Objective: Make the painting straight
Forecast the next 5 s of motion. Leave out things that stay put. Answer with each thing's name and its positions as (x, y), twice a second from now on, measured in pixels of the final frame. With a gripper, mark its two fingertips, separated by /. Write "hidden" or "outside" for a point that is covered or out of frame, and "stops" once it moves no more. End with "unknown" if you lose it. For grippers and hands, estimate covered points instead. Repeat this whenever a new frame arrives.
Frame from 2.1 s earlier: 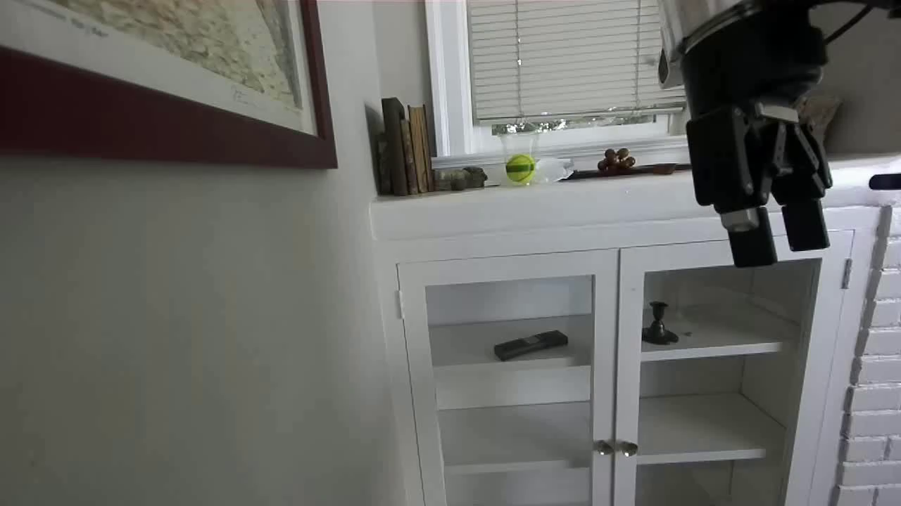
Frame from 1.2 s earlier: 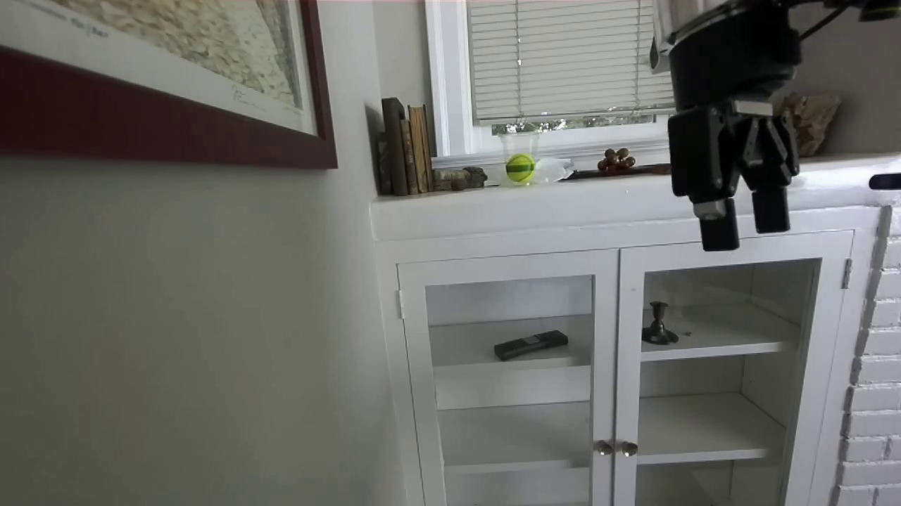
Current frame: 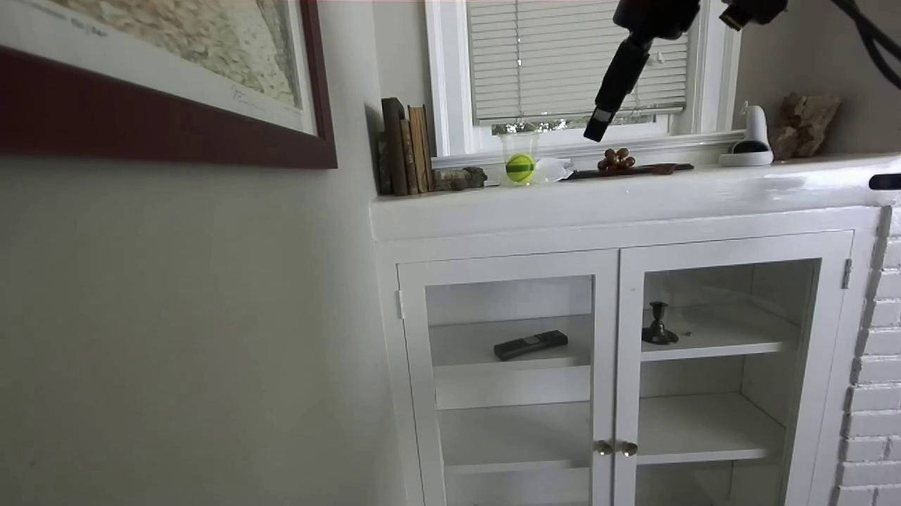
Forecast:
gripper: (602, 122)/(592, 139) (566, 122)/(566, 139) (549, 101)/(547, 120) (493, 70)/(495, 97) (466, 61)/(473, 85) (448, 61)/(458, 85) (413, 66)/(427, 92) (392, 71)/(407, 95) (364, 81)/(377, 101) (348, 92)/(362, 109) (349, 91)/(361, 107)

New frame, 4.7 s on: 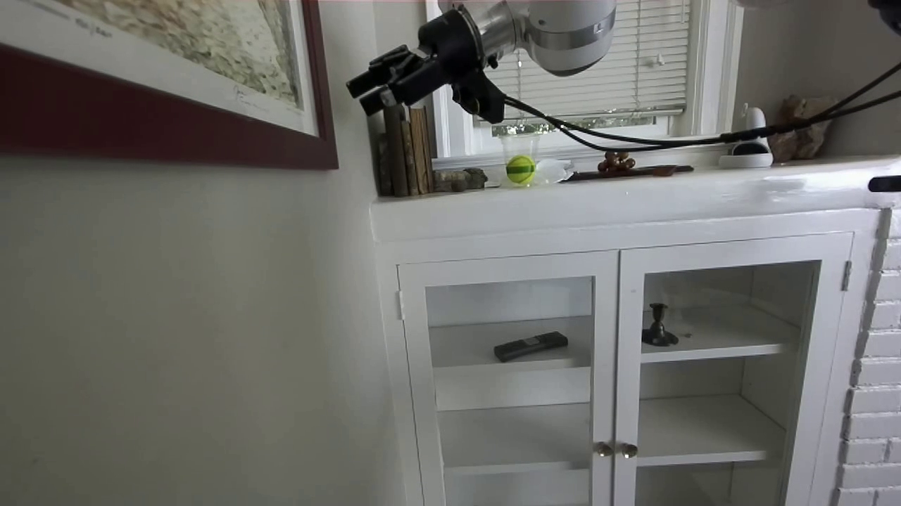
gripper: (349, 92)/(363, 109) (344, 90)/(356, 107) (335, 92)/(346, 108) (332, 93)/(346, 108) (333, 90)/(346, 105) (329, 91)/(341, 105) (324, 92)/(337, 106) (323, 93)/(338, 106) (316, 93)/(333, 105) stops

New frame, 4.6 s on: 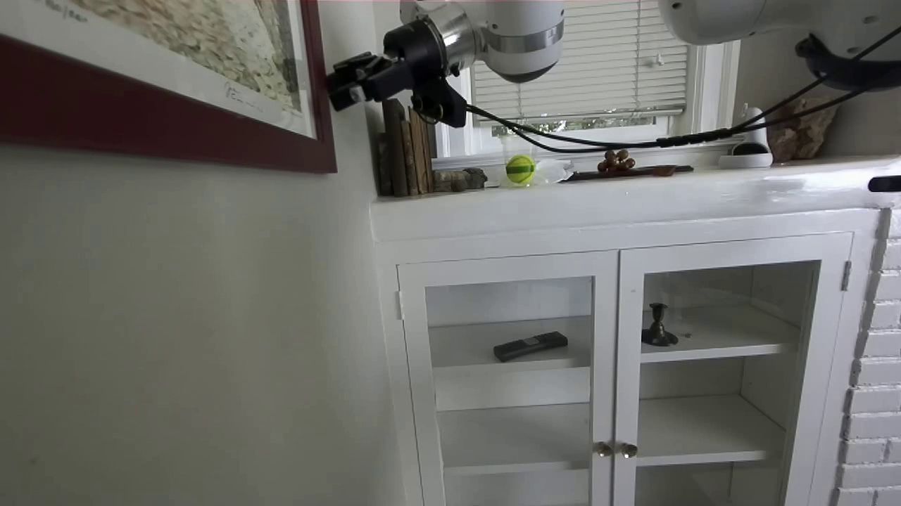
gripper: (313, 93)/(332, 105) (313, 94)/(330, 105) (320, 93)/(329, 102) (319, 92)/(324, 97) (317, 96)/(318, 97) (322, 103)/(321, 101) (324, 104)/(323, 101) (324, 103)/(323, 102) (330, 106)/(330, 106) (341, 102)/(336, 99) (335, 46)/(328, 23)

